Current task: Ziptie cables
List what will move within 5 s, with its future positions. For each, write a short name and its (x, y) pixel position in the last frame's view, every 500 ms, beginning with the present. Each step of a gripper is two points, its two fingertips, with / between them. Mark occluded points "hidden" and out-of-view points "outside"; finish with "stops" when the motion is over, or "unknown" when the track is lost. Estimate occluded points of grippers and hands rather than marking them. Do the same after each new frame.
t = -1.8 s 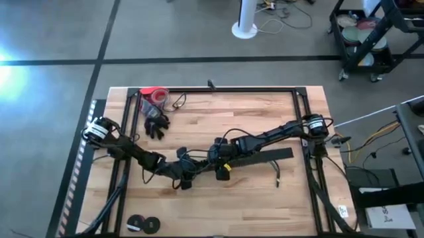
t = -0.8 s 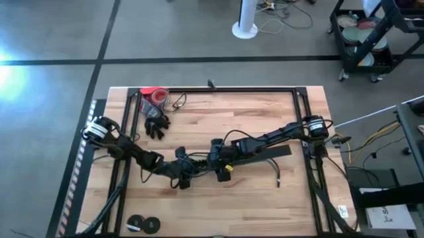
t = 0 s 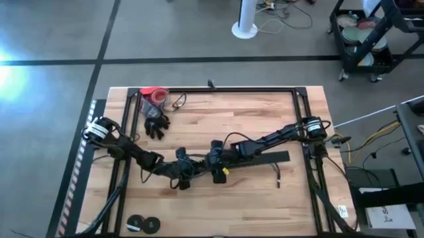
black slotted cable duct: (246, 161) (246, 161) (243, 161) (240, 159) (239, 161) stops
left gripper: (209, 165)/(209, 167) (209, 165)/(209, 167) (209, 165)/(209, 167) (211, 162)/(211, 165) (207, 162)/(207, 165) (201, 163)/(202, 168) (199, 163)/(201, 170) (199, 161)/(201, 172) (189, 157)/(193, 171) (182, 132)/(184, 147) (160, 125)/(164, 137)
right gripper: (202, 165)/(202, 163) (203, 165)/(203, 163) (199, 166)/(199, 163) (197, 166)/(196, 163) (197, 165)/(197, 163) (197, 166)/(197, 163) (196, 166)/(196, 163) (195, 168)/(195, 161) (205, 164)/(203, 149) (238, 149)/(239, 134) (261, 140)/(262, 128)

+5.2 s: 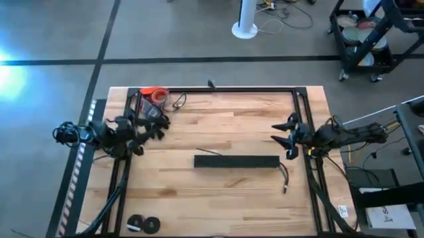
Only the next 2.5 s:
left gripper: (152, 122)/(156, 133) (164, 135)/(164, 138) (166, 138)/(166, 139) (168, 139)/(168, 141) (170, 141)/(170, 142) (172, 142)/(172, 143)
right gripper: (270, 136)/(271, 126) (268, 139)/(268, 138) (264, 143)/(265, 139) stops

